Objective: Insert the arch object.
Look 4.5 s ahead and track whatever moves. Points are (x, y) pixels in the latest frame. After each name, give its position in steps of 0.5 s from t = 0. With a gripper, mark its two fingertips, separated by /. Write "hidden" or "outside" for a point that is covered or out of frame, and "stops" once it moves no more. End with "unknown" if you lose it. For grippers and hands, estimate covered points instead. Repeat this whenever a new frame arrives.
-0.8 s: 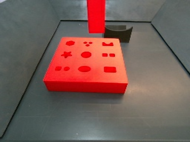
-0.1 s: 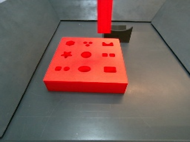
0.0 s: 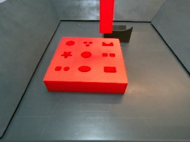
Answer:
red arch peg: (107, 11) (110, 14) (112, 17) (113, 20) (111, 21) (110, 23) (110, 23) (109, 24) (109, 26) (109, 28)
gripper: outside outside (119, 1)/(107, 2) (119, 5)/(107, 6) (118, 8)/(106, 9) (117, 11)/(105, 11) (116, 12)/(104, 12) (115, 12)/(104, 11) (116, 11)/(104, 11) (116, 15)/(104, 15)

